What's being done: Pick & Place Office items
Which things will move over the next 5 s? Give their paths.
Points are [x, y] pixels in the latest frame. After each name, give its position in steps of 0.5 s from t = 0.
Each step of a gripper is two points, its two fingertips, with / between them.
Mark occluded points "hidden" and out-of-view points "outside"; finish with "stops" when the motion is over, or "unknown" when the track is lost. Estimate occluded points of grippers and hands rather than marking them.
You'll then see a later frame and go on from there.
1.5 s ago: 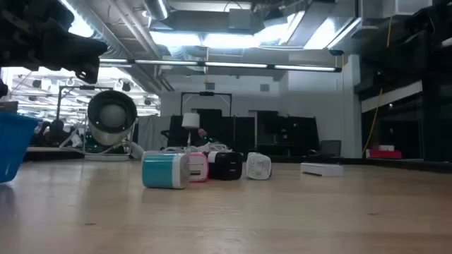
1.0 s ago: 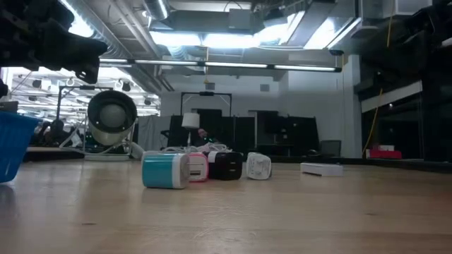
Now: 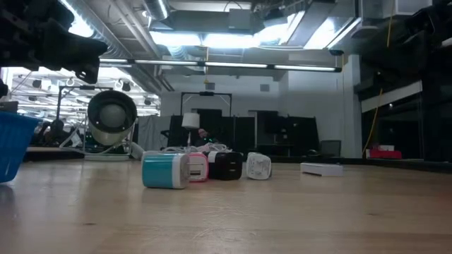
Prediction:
robot's left gripper: [105, 49]/[105, 49] [105, 49]/[105, 48] [105, 49]/[105, 49] [105, 49]/[105, 49] [114, 31]/[114, 30] outside [117, 15]/[116, 13] [177, 32]/[180, 21] [202, 91]/[189, 95] [187, 135]/[164, 136] [172, 142]/[144, 139]
robot's right gripper: [365, 56]/[361, 59] [365, 49]/[361, 52] [352, 40]/[351, 45] [355, 71]/[356, 76] [353, 67]/[353, 71] [349, 68]/[349, 73] [356, 42]/[355, 47] [371, 28]/[370, 33] [370, 25]/[369, 30] [368, 22]/[365, 30] [367, 19]/[363, 38]

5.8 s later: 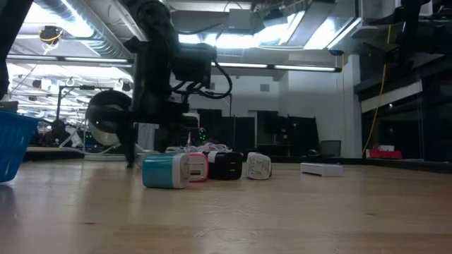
white USB charger: [153, 159] [162, 140] [152, 68] [62, 44] hidden hidden hidden hidden hidden hidden hidden
robot's left gripper: [156, 170]/[135, 171] [153, 167]/[143, 167] [169, 69]/[168, 58] [53, 56]/[49, 38] outside outside [123, 36]/outside [170, 84]/[171, 66] [197, 101]/[188, 86] [170, 142]/[159, 134] [178, 187]/[172, 190]
robot's right gripper: [367, 24]/[364, 43] [367, 26]/[364, 44] [367, 27]/[364, 45] [363, 30]/[361, 48] [362, 31]/[361, 49] [362, 31]/[361, 50] [363, 31]/[361, 49] [363, 30]/[360, 49] [360, 28]/[357, 47] [353, 36]/[350, 55] [352, 32]/[349, 52]

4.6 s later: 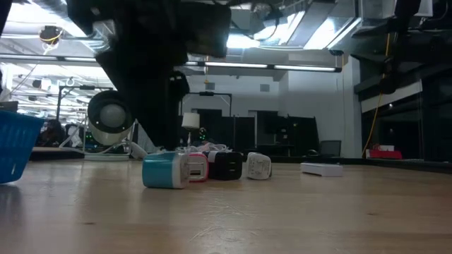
teal USB charger: [165, 171] [164, 170] [172, 97] [96, 25] hidden hidden hidden hidden hidden hidden hidden
robot's left gripper: [172, 151]/[163, 147] [176, 188]/[172, 190] [165, 137]/[162, 127] [136, 4]/outside outside outside [2, 65]/outside [161, 79]/[153, 71] [222, 118]/[206, 119] [234, 135]/[215, 135] [233, 151]/[210, 150]
robot's right gripper: [353, 36]/[350, 55] [352, 32]/[349, 52] [352, 33]/[349, 52] [351, 37]/[349, 56] [347, 50]/[346, 68] [348, 52]/[348, 70] [350, 46]/[349, 64] stops

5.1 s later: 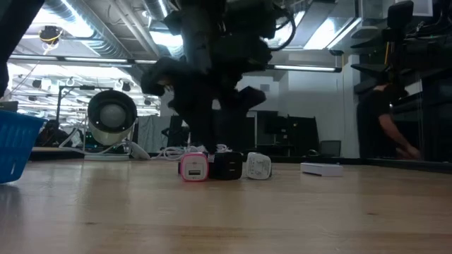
black dual-port USB charger: [225, 166] [223, 165] [218, 135] [189, 79] [122, 92] [77, 76] [46, 80] [16, 85] hidden hidden hidden
pink USB charger: [194, 167] [177, 167] [173, 167] stops
robot's left gripper: [235, 154]/[213, 154] [227, 179]/[209, 180] [216, 138]/[210, 131] [214, 59]/[214, 49] [112, 135]/[115, 130] [24, 59]/[11, 36] outside outside outside [149, 76]/[133, 62] [192, 124]/[168, 113]

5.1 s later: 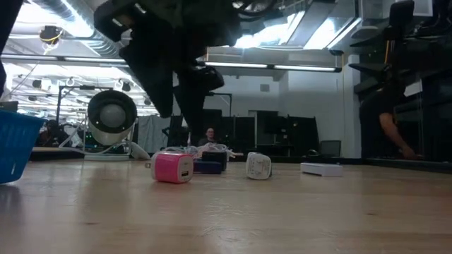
pink USB charger: [172, 167] [172, 167] [174, 160] [173, 108] [138, 16] hidden hidden hidden hidden hidden hidden
robot's left gripper: [194, 129]/[170, 117] [195, 155]/[173, 153] [183, 180]/[166, 182] [199, 116]/[195, 108] [99, 38]/[86, 20] outside outside outside [207, 63]/[213, 45] [215, 121]/[216, 115] [224, 139]/[221, 138]

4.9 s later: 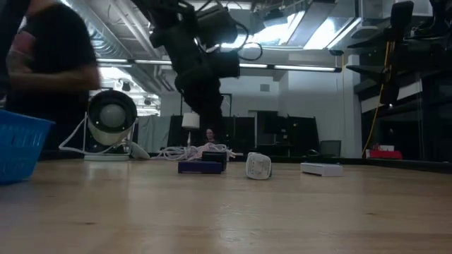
black power adapter: [214, 161] [214, 161] [214, 162] [239, 125] [263, 87] [159, 69] [55, 51] hidden hidden hidden hidden
robot's left gripper: [224, 134]/[222, 133] [216, 155]/[211, 157] [211, 170]/[208, 173] [230, 163]/[231, 162] [271, 95]/[273, 85] [216, 12]/outside [65, 64]/[60, 44] outside outside [178, 74]/[189, 41] [215, 102]/[229, 83]
robot's right gripper: [347, 48]/[345, 67] [346, 52]/[345, 71] [345, 54]/[345, 72] [345, 54]/[345, 72] [344, 58]/[345, 77] [345, 56]/[345, 75] [345, 56]/[345, 75] [345, 56]/[344, 75] [345, 56]/[344, 75] [345, 56]/[344, 75] [345, 52]/[344, 72]

